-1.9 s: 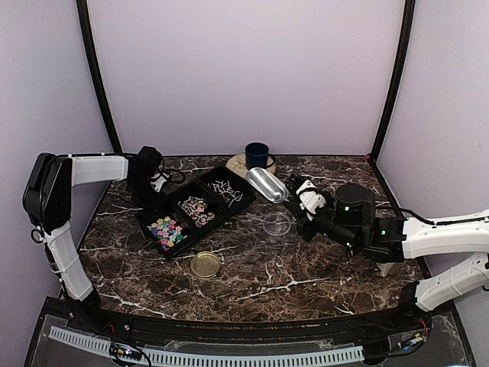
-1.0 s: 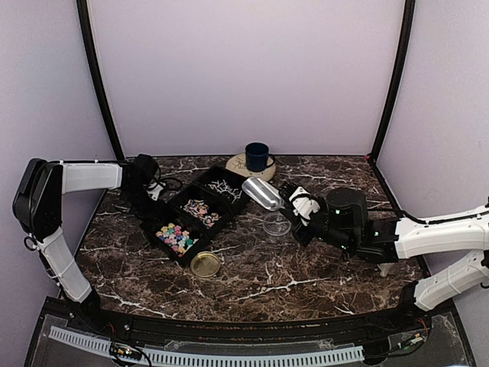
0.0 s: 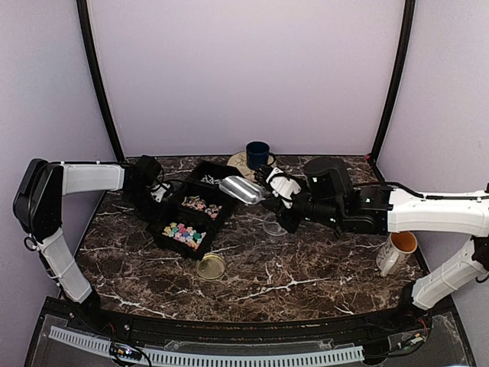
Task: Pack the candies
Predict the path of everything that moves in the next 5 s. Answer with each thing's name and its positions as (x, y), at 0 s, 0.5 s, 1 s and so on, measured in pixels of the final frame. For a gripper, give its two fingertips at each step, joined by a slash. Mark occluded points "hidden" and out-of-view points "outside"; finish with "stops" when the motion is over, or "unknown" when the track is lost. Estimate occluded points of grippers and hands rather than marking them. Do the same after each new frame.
metal scoop: (247, 192) (225, 205) (219, 221) (210, 231) (204, 233) (199, 233) (196, 232) (195, 234) (198, 236) (213, 231) (236, 223)
pink star candy: (183, 233) (177, 230) (178, 229) (176, 229) (177, 230) (178, 232) (178, 233) (180, 234) (184, 235) (201, 230) (226, 222)
robot's left gripper: (160, 222)/(163, 223) (153, 216)/(156, 218) (155, 212)/(158, 213) (156, 210)/(159, 212) (160, 212)/(163, 213) (161, 213)/(164, 214) (162, 213)/(165, 215) (163, 216)/(166, 218) stops
robot's right gripper: (262, 203)/(264, 201) (240, 212)/(241, 210) (232, 223)/(233, 221) (224, 234)/(225, 231) (215, 236)/(216, 234) (214, 238)/(215, 236) (204, 235)/(206, 233) (202, 238)/(203, 236) (210, 244)/(212, 243) (214, 236)/(215, 234) (234, 234)/(236, 232)

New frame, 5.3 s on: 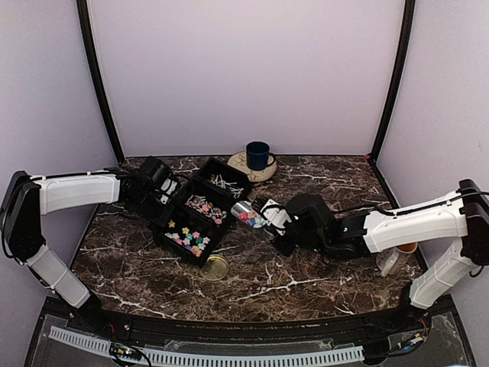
metal scoop: (251, 217) (283, 216) (293, 222) (292, 224) (290, 225) (288, 224) (286, 220) (269, 217) (225, 226) (220, 213) (222, 196)
pink star candy: (244, 216) (277, 215) (288, 221) (284, 224) (276, 228) (272, 238) stops
robot's left gripper: (164, 217)/(167, 219) (164, 218)/(167, 219) (164, 217)/(167, 218) (164, 217)/(167, 218) (164, 217)/(167, 218) (164, 217)/(167, 218) (164, 217)/(167, 218) (165, 218)/(168, 219) (165, 218)/(168, 219) (169, 223)/(172, 224) (177, 209)/(179, 208)
robot's right gripper: (267, 226)/(268, 224) (300, 226)/(302, 224) (308, 229)/(310, 227) (306, 230)/(308, 228) (306, 230)/(308, 229) (306, 229)/(308, 227) (305, 225)/(306, 223) (283, 218)/(284, 215) (238, 232)/(239, 229) (239, 209)/(240, 206) (247, 179)/(249, 176)

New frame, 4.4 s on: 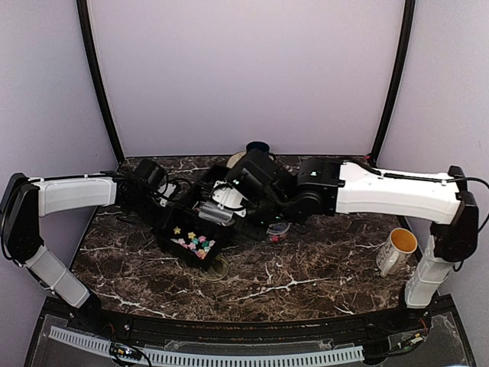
black three-compartment candy tray: (203, 216) (205, 203) (206, 190) (201, 194) (199, 207) (200, 215) (200, 219) (200, 220) (201, 217) stops
metal scoop: (219, 215) (222, 198) (224, 182) (220, 203) (212, 232) (201, 240) (190, 243) (185, 244) (189, 239) (196, 233) (214, 227)
robot's left gripper: (169, 223)/(172, 224) (175, 209)/(177, 208) (182, 210)/(183, 209) (165, 220)/(168, 220) (165, 223)/(168, 223) (166, 228)/(168, 229) (165, 231)/(168, 232) (163, 230)/(166, 231) stops
robot's right gripper: (236, 218)/(237, 215) (248, 178)/(250, 175) (245, 181)/(247, 179) (237, 203)/(238, 201) (231, 234)/(232, 232) (220, 241)/(221, 238) (204, 247)/(204, 245) (195, 250)/(196, 248) (202, 245)/(203, 243) (209, 242)/(210, 240) (227, 233)/(228, 231)

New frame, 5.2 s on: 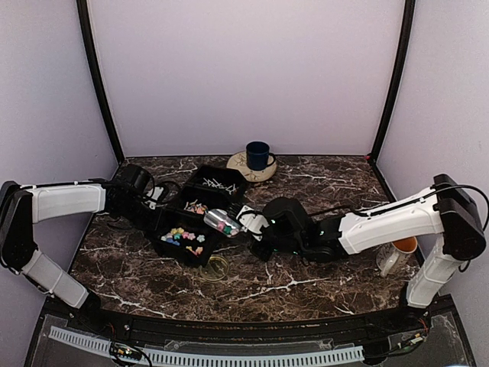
black three-compartment candy tray: (200, 214) (200, 214) (200, 214) (200, 214) (200, 214) (200, 214) (200, 214) (197, 213) (194, 212) (204, 217) (213, 224)
metal scoop: (226, 225) (263, 212) (278, 217) (290, 222) (291, 224) (291, 227) (292, 226) (289, 218) (285, 216) (282, 212) (280, 210)
gold jar lid: (214, 268) (214, 268) (214, 268) (214, 268) (214, 268) (214, 268) (214, 268) (214, 268) (214, 268) (219, 270) (224, 273)
robot's left gripper: (164, 227)/(167, 228) (164, 227)/(167, 228) (164, 227)/(167, 228) (164, 227)/(167, 228) (164, 227)/(167, 228) (164, 227)/(167, 227) (164, 227)/(167, 227) (161, 225)/(164, 226) (156, 224)/(159, 225) (166, 226)/(168, 227) (173, 230)/(176, 232)
robot's right gripper: (242, 233)/(243, 231) (279, 221)/(280, 220) (303, 225)/(305, 223) (306, 231)/(308, 229) (306, 231)/(308, 230) (307, 231)/(309, 229) (309, 230)/(311, 228) (306, 221)/(307, 219) (301, 219)/(302, 217) (298, 217)/(299, 215) (296, 215)/(297, 213)

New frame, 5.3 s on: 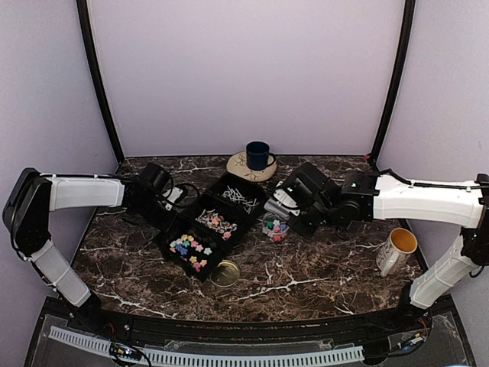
black three-compartment candy tray: (212, 224) (212, 224) (212, 224) (212, 224) (212, 224) (213, 224) (212, 225) (210, 223) (206, 219) (206, 219) (198, 226)
metal scoop: (280, 209) (280, 209) (282, 210) (283, 210) (283, 209) (283, 209) (283, 209) (282, 202) (278, 187) (272, 184) (253, 194)
robot's left gripper: (173, 226)/(178, 228) (170, 214)/(176, 217) (178, 196)/(185, 199) (191, 196)/(198, 199) (191, 205)/(197, 208) (190, 211)/(196, 213) (193, 213)/(195, 214) (186, 217)/(188, 217) (187, 215)/(190, 215) (195, 217)/(197, 216) (178, 222)/(181, 222)
robot's right gripper: (295, 215)/(297, 212) (295, 215)/(297, 213) (295, 214)/(297, 212) (300, 216)/(301, 214) (300, 215)/(301, 213) (300, 216)/(301, 213) (300, 216)/(301, 213) (297, 210)/(299, 208) (293, 196)/(294, 194) (290, 192)/(292, 190) (268, 201)/(269, 198)

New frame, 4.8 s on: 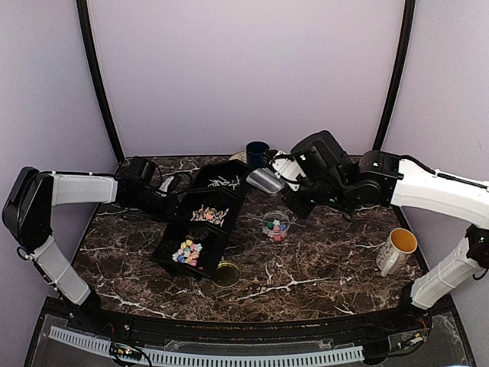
black three-compartment candy tray: (206, 219) (193, 228) (187, 231) (186, 231) (186, 230) (187, 230) (188, 230) (189, 231) (188, 232) (187, 234) (186, 236)
metal scoop: (269, 183) (237, 210) (215, 228) (201, 235) (196, 235) (193, 235) (195, 235) (196, 234) (196, 236) stops
robot's left gripper: (186, 217)/(188, 216) (172, 224)/(175, 225) (166, 221)/(169, 221) (167, 216)/(170, 217) (168, 216)/(171, 217) (167, 219)/(170, 220) (166, 220)/(169, 221) (171, 219)/(174, 220) (170, 220)/(173, 221) (167, 222)/(170, 224) (168, 223)/(171, 224)
robot's right gripper: (283, 192)/(285, 190) (253, 212)/(254, 210) (233, 232)/(234, 229) (220, 231)/(220, 229) (214, 228)/(215, 226) (209, 231)/(210, 229) (209, 230)/(210, 228) (220, 230)/(220, 227) (218, 231)/(219, 229) (209, 235)/(209, 233) (205, 240)/(206, 238)

